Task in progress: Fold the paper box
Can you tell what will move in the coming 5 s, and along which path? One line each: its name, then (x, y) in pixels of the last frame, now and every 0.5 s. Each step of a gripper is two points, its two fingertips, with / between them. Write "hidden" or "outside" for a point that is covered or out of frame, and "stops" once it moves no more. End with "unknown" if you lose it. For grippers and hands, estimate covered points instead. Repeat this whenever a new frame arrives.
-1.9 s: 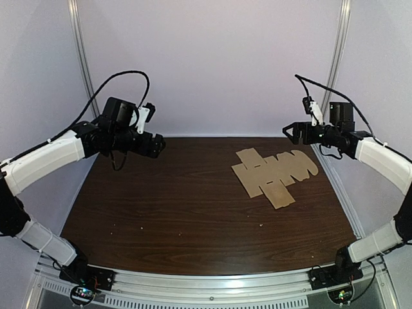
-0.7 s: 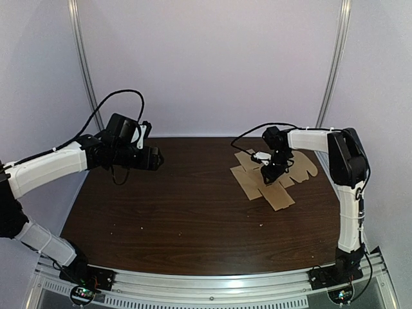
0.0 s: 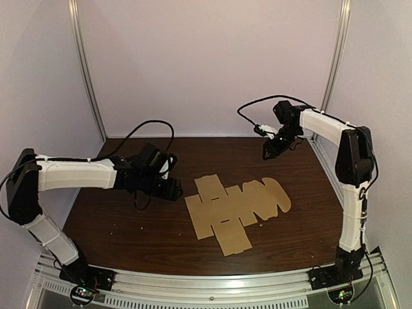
brown cardboard box blank: (234, 210) (235, 209) (236, 209) (237, 209) (237, 209) (236, 216) (236, 216) (236, 216) (241, 215) (248, 215) (253, 213)
left gripper: (178, 198)/(183, 191) (190, 198)/(194, 191) (201, 198)/(206, 192) (204, 194)/(210, 188) (183, 214)/(189, 203) (180, 214)/(185, 199) (188, 211)/(191, 201) (197, 209)/(196, 202) (203, 207)/(201, 202) (206, 204)/(206, 201) (209, 200)/(209, 197)
right gripper: (266, 160)/(263, 158) (268, 180)/(265, 178) (270, 200)/(267, 198) (273, 193)/(270, 192) (276, 199)/(274, 198) (276, 232)/(273, 230) (268, 229)/(266, 226) (261, 226)/(259, 223) (258, 225)/(256, 222) (257, 225)/(255, 223) (255, 217)/(253, 215)

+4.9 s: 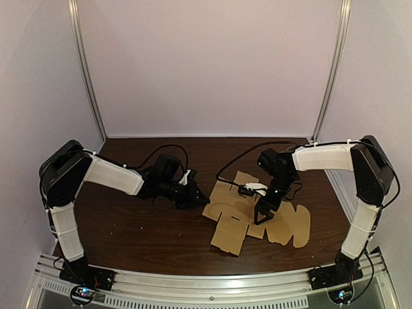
brown cardboard box blank: (254, 214) (251, 210) (248, 205) (240, 204) (240, 203) (245, 202) (250, 209) (251, 209) (249, 210) (246, 212) (243, 209)
left gripper: (209, 203)/(209, 200) (208, 191)/(207, 188) (206, 179)/(205, 176) (202, 172)/(202, 170) (202, 171)/(202, 168) (202, 179)/(203, 175) (217, 170)/(217, 167) (220, 172)/(220, 169) (218, 172)/(218, 170) (216, 172)/(216, 169) (215, 171)/(215, 168)
right gripper: (257, 225)/(254, 223) (250, 193)/(248, 190) (243, 160)/(241, 158) (235, 156)/(233, 153) (233, 153)/(231, 150) (249, 150)/(247, 147) (256, 155)/(254, 153) (258, 155)/(256, 152) (257, 158)/(255, 155) (255, 162)/(253, 160) (256, 162)/(254, 160)

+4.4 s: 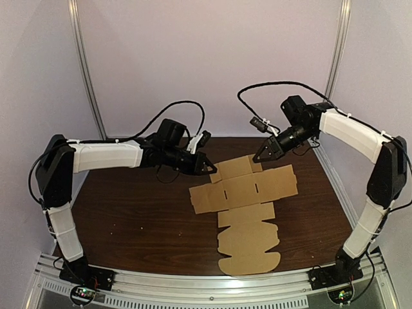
brown cardboard box blank: (246, 212) (243, 209) (240, 207) (237, 205) (239, 208) stops
left gripper: (216, 172)/(216, 169) (215, 171)/(215, 168) (213, 170)/(214, 167) (212, 169)/(212, 166) (213, 168)/(213, 166) (213, 169)/(213, 166) (212, 170)/(213, 167) (210, 170)/(211, 168) (206, 169)/(207, 166) (199, 167)/(202, 164) (203, 169)/(205, 166)
right gripper: (255, 162)/(253, 160) (256, 162)/(254, 160) (257, 163)/(254, 160) (257, 163)/(255, 160) (260, 162)/(257, 155) (260, 163)/(257, 155) (255, 166)/(253, 159) (247, 168)/(245, 163) (242, 169)/(240, 166) (245, 167)/(243, 164) (246, 165)/(244, 162)

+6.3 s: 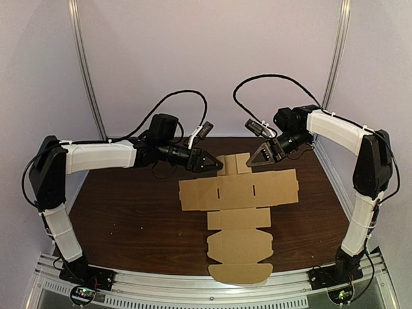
brown cardboard box blank: (239, 215) (239, 214) (239, 214) (243, 213) (247, 212) (254, 215) (252, 205) (250, 202) (245, 204) (239, 207) (234, 210)
left gripper: (222, 168)/(223, 165) (223, 167)/(223, 164) (222, 167)/(222, 163) (213, 165)/(214, 162) (197, 175)/(199, 171) (193, 184)/(195, 180) (190, 184)/(191, 181) (200, 188)/(201, 185) (199, 188)/(200, 185) (197, 188)/(198, 184) (195, 187)/(196, 184)
right gripper: (248, 167)/(246, 164) (245, 168)/(243, 165) (244, 169)/(242, 166) (246, 168)/(244, 165) (251, 166)/(249, 163) (254, 164)/(252, 161) (256, 161)/(254, 157) (255, 158)/(253, 155) (251, 155)/(248, 149) (246, 153)/(243, 143) (242, 150)/(238, 137)

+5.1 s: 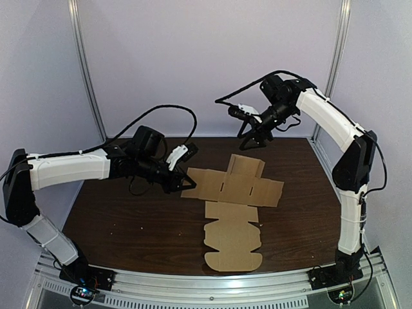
brown cardboard box blank: (233, 211) (232, 207) (227, 204) (221, 187) (217, 178) (216, 184) (218, 197) (214, 208) (207, 214) stops
left gripper: (195, 187)/(196, 184) (194, 184)/(196, 181) (193, 180)/(194, 177) (190, 174)/(192, 170) (194, 172)/(196, 168) (200, 176)/(202, 172) (203, 183)/(204, 180) (201, 195)/(202, 192) (195, 200)/(196, 196) (194, 201)/(196, 197) (198, 203)/(199, 199)
right gripper: (241, 150)/(238, 136) (242, 157)/(239, 145) (240, 158)/(238, 153) (242, 148)/(240, 145) (243, 142)/(241, 139) (243, 147)/(241, 145) (246, 161)/(244, 158) (246, 173)/(244, 170) (237, 180)/(235, 177) (227, 196)/(225, 193) (227, 199)/(225, 196)

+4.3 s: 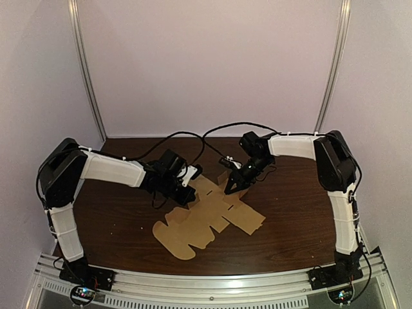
brown cardboard box blank: (207, 214) (208, 214) (214, 218) (217, 223) (218, 226) (218, 226) (220, 226) (227, 227) (231, 227) (234, 227) (236, 226)
left gripper: (194, 201)/(195, 197) (196, 201)/(197, 198) (203, 207)/(204, 204) (206, 212)/(208, 209) (196, 206)/(198, 203) (188, 213)/(191, 209) (199, 214)/(201, 211) (207, 220)/(209, 216) (212, 225)/(213, 222) (222, 222)/(223, 219) (224, 214)/(226, 212)

